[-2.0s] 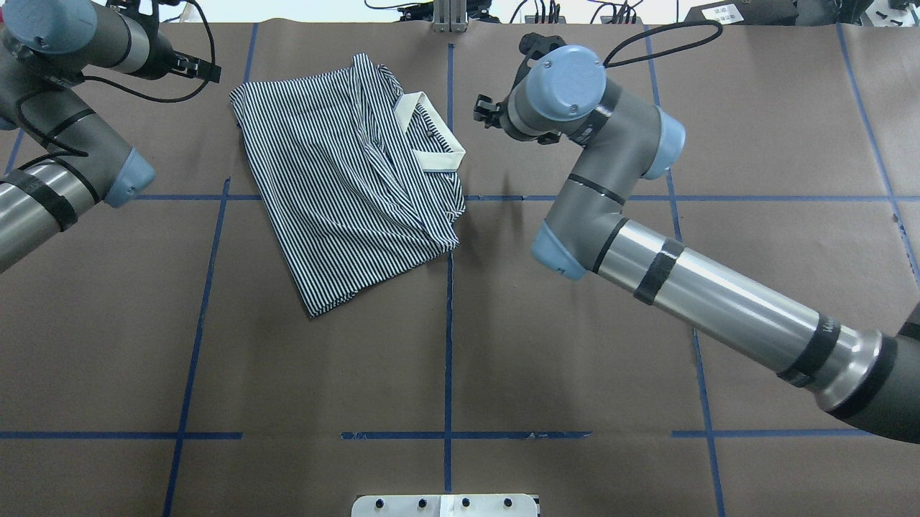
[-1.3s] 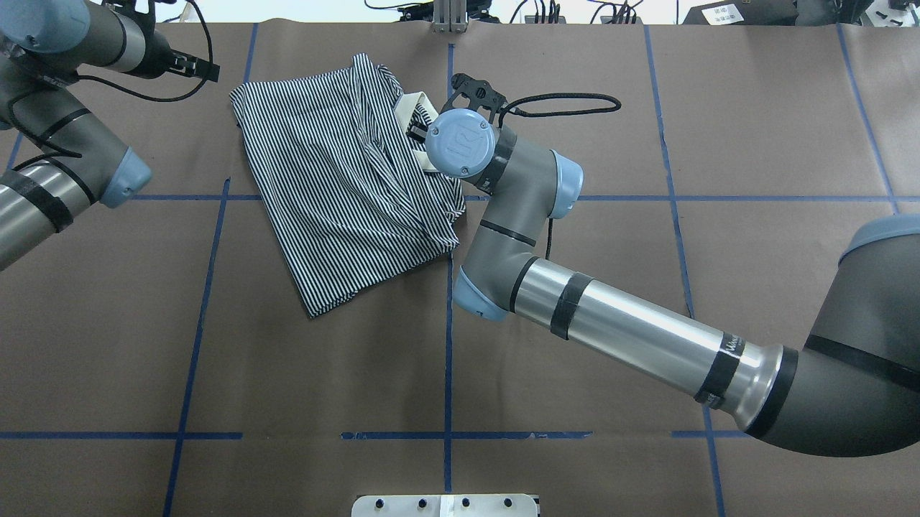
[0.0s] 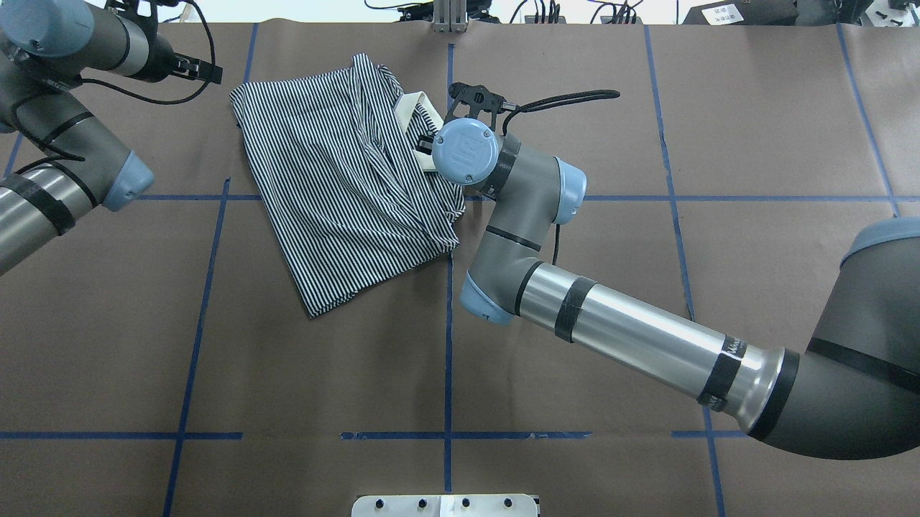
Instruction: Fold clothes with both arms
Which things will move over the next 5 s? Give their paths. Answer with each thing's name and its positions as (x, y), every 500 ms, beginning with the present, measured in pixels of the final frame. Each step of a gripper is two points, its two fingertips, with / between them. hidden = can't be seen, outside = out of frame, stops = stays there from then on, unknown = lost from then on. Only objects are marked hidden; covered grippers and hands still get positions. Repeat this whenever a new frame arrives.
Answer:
striped shirt with white collar: (349, 181) (349, 181) (349, 181) (377, 188) (405, 196) (425, 202) stops
robot's left gripper: (172, 67)/(219, 79) (172, 67)/(219, 79) (172, 67)/(220, 79) (175, 67)/(223, 78) (187, 71)/(234, 82) (190, 72)/(237, 82) (196, 71)/(243, 81) (201, 76)/(247, 86) (203, 78)/(250, 88) (208, 82)/(254, 92) (210, 85)/(256, 94)
robot's right gripper: (443, 152)/(472, 161) (449, 153)/(463, 158) (452, 155)/(462, 160) (457, 157)/(459, 158) (508, 189)/(510, 189) (534, 222)/(537, 223) (522, 223)/(557, 226) (505, 247)/(559, 241) (474, 297)/(518, 279) (479, 307)/(502, 292) (480, 306)/(501, 291)

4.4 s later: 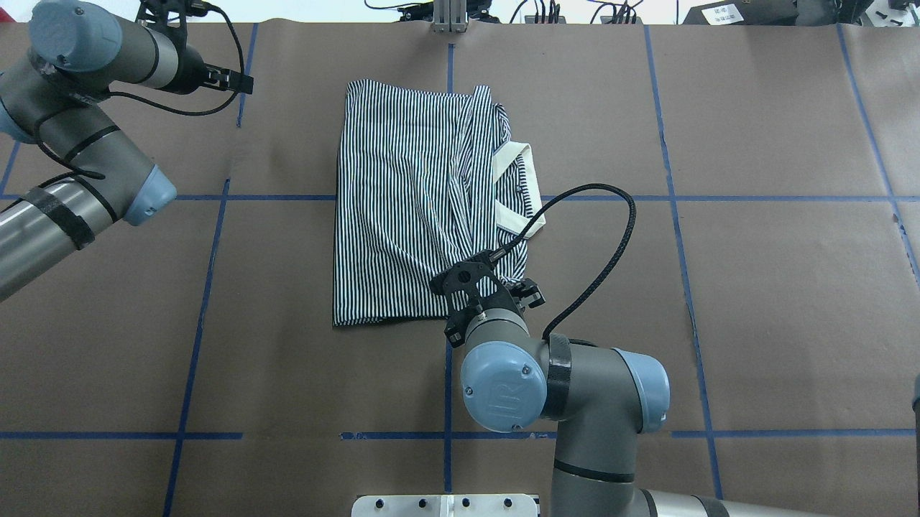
striped shirt with white collar: (427, 203) (427, 203) (427, 203) (427, 203) (427, 203) (427, 203) (428, 203) (432, 207) (449, 224) stops
robot's right gripper: (478, 307)/(503, 292) (480, 306)/(501, 291) (480, 308)/(500, 292) (478, 311)/(498, 295) (481, 311)/(499, 296) (483, 308)/(497, 297) (485, 301)/(487, 299) (526, 302)/(527, 301) (546, 337)/(553, 335) (519, 323)/(562, 311) (481, 261)/(523, 253)

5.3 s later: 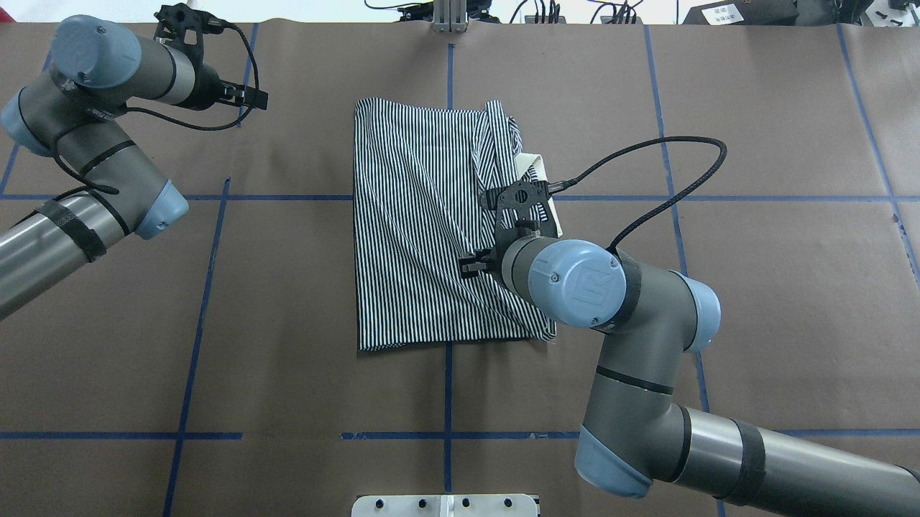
robot's left gripper: (220, 96)/(265, 104) (220, 96)/(266, 105) (221, 97)/(266, 106) (221, 97)/(267, 106) (221, 97)/(267, 105) (222, 96)/(267, 105) (224, 95)/(269, 104) (231, 101)/(276, 108) (231, 103)/(276, 111) (234, 101)/(279, 109) (260, 122)/(304, 119)
robot's right gripper: (478, 255)/(506, 250) (500, 238)/(526, 233) (499, 226)/(522, 222) (501, 229)/(519, 226) (503, 232)/(513, 230) (505, 234)/(512, 233) (509, 232)/(509, 232) (532, 239)/(532, 239) (535, 246)/(538, 246) (517, 218)/(551, 211) (516, 199)/(569, 204)

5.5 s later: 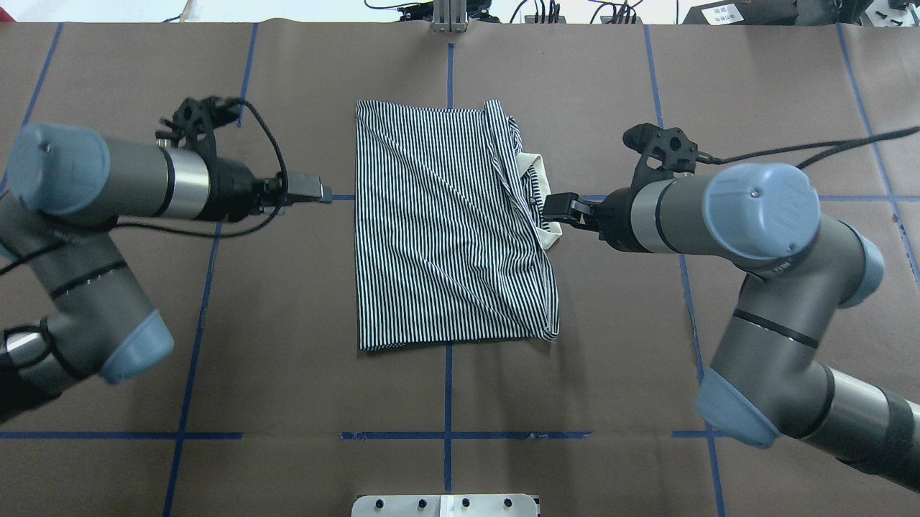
robot's left gripper: (293, 229)/(336, 218) (333, 322)/(369, 301) (362, 331)/(385, 315) (357, 333)/(380, 317) (357, 336)/(380, 321) (363, 341)/(386, 326) (368, 338)/(382, 329) (377, 333)/(378, 332) stops
robot's right gripper: (556, 221)/(604, 240) (580, 232)/(620, 256) (578, 234)/(620, 259) (578, 238)/(619, 263) (575, 241)/(618, 265) (575, 241)/(617, 265) (574, 243)/(616, 267) (558, 257)/(598, 281) (531, 298)/(570, 319) (515, 309)/(555, 329) (509, 293)/(550, 313)

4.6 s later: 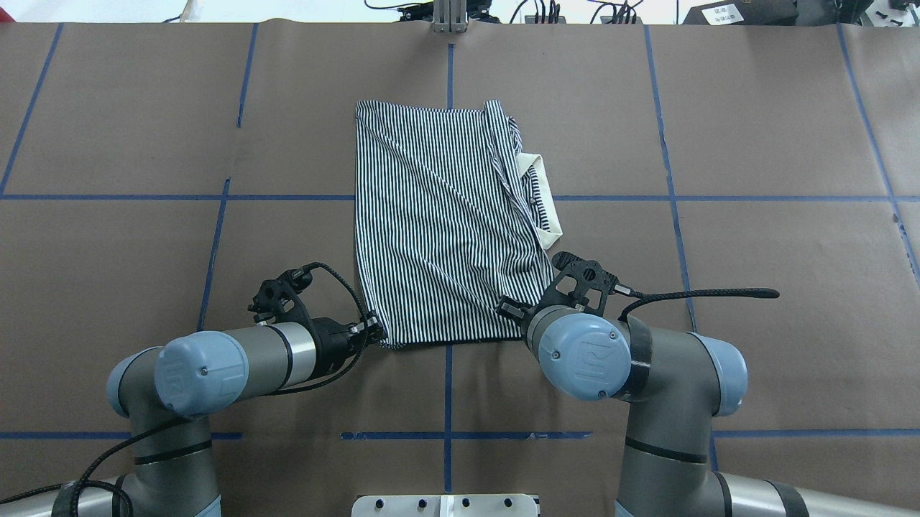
striped shirt with white collar: (451, 227) (451, 227) (451, 227) (451, 227) (451, 227) (451, 227) (451, 227) (451, 227) (451, 237) (448, 261) (445, 264)
robot's left gripper: (383, 332)/(384, 331) (384, 331)/(385, 331) (384, 331)/(385, 331) (384, 331)/(385, 331) (383, 331)/(384, 331) (383, 331)/(384, 331) (383, 331)/(384, 331) (384, 331)/(385, 330) (383, 328)/(384, 328) (357, 339)/(358, 338) (357, 250)/(358, 250)
robot's right gripper: (514, 308)/(554, 328) (508, 291)/(550, 311) (501, 286)/(542, 305) (500, 292)/(541, 311) (499, 302)/(539, 320) (500, 305)/(539, 322) (509, 309)/(528, 317) (515, 309)/(516, 310) (516, 307)/(517, 308) (534, 329)/(536, 330) (503, 256)/(505, 257)

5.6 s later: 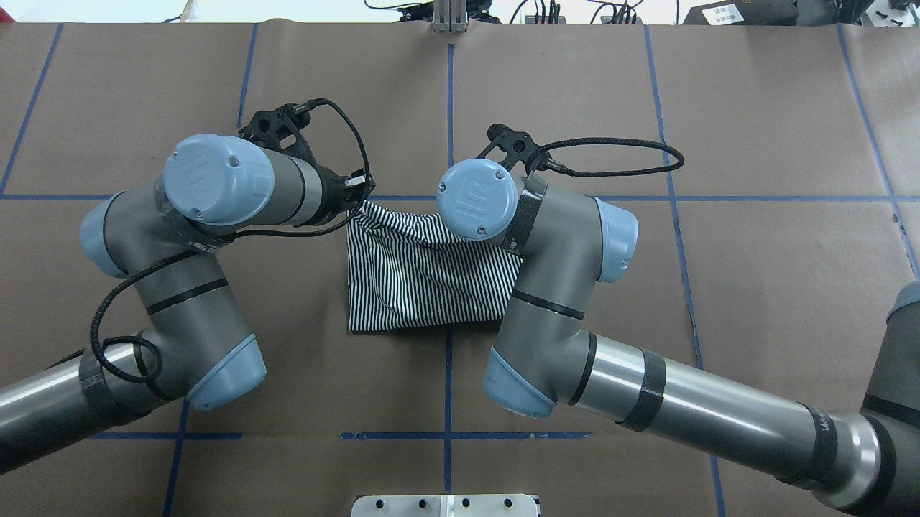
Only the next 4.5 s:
robot's left gripper: (355, 201)/(356, 201) (353, 206)/(354, 205) (346, 205)/(354, 202) (279, 175)/(328, 171) (270, 172)/(321, 169) (271, 172)/(322, 168) (272, 171)/(323, 167) (294, 192)/(345, 186) (341, 242)/(392, 236) (339, 239)/(389, 234)
robot's right gripper: (488, 210)/(489, 211) (493, 210)/(494, 211) (486, 205)/(499, 212) (452, 205)/(503, 219) (442, 250)/(494, 249) (457, 236)/(507, 232) (467, 169)/(515, 168) (471, 113)/(522, 114) (480, 112)/(533, 113) (481, 112)/(534, 114)

